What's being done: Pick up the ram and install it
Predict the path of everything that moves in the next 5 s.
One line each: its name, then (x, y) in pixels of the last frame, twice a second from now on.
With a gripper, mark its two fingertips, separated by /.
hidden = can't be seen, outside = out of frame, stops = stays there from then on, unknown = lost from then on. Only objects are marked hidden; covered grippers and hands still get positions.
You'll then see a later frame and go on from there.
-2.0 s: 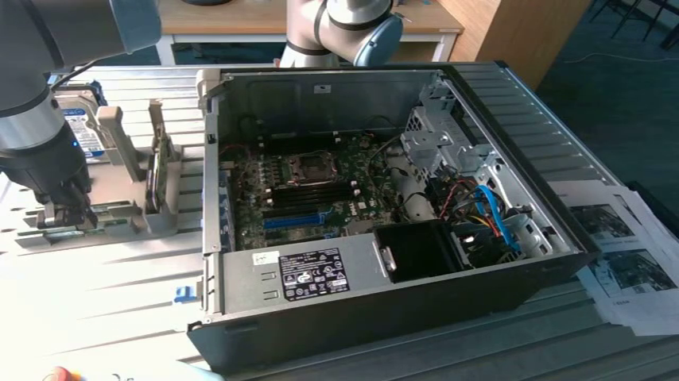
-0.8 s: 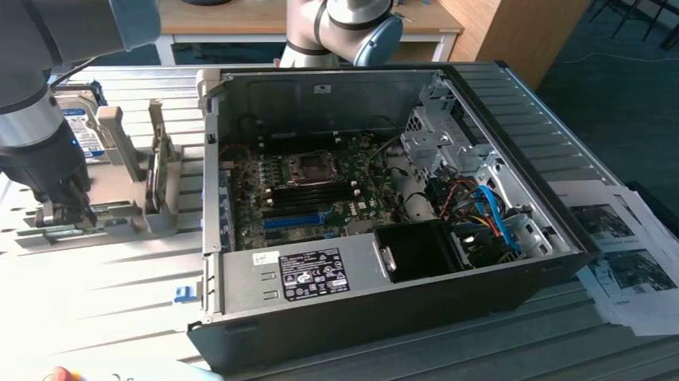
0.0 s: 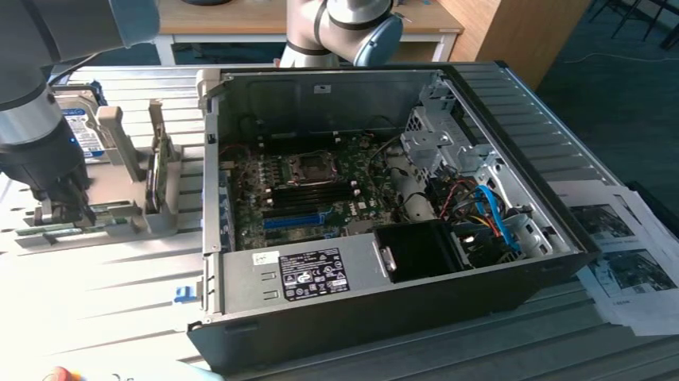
green RAM stick: (71, 228) (70, 226) (69, 225) (68, 224) (67, 223) (66, 222) (65, 220) (64, 219) (62, 217) stops
black robot gripper: (83, 225)/(83, 222) (82, 224)/(82, 221) (81, 223)/(81, 220) (80, 222)/(80, 219) (79, 221)/(79, 217) (78, 219)/(78, 216) (77, 218)/(77, 215) (75, 217)/(75, 214) (74, 215)/(74, 212) (72, 213)/(72, 209) (71, 211)/(71, 207)

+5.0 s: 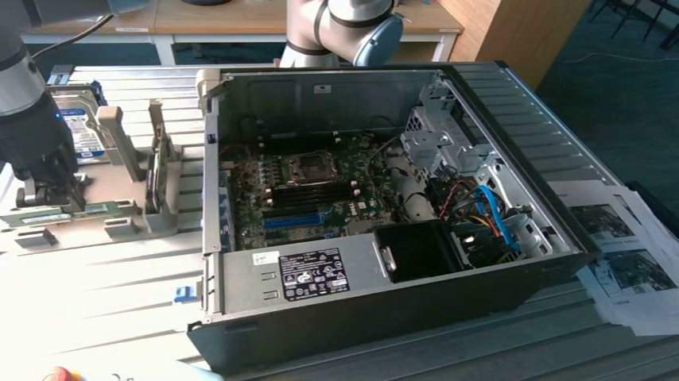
green RAM stick: (59, 214) (58, 212) (57, 210) (55, 207) (54, 205) (52, 203) (51, 200) (49, 197) (48, 195) (45, 192) (44, 189)
black robot gripper: (71, 211)/(71, 207) (70, 209)/(70, 205) (68, 206)/(68, 203) (67, 204)/(67, 201) (65, 202)/(65, 199) (63, 199)/(64, 196) (61, 197)/(62, 194) (59, 194)/(60, 191) (57, 192)/(58, 188) (55, 189)/(56, 186) (53, 187)/(54, 184)

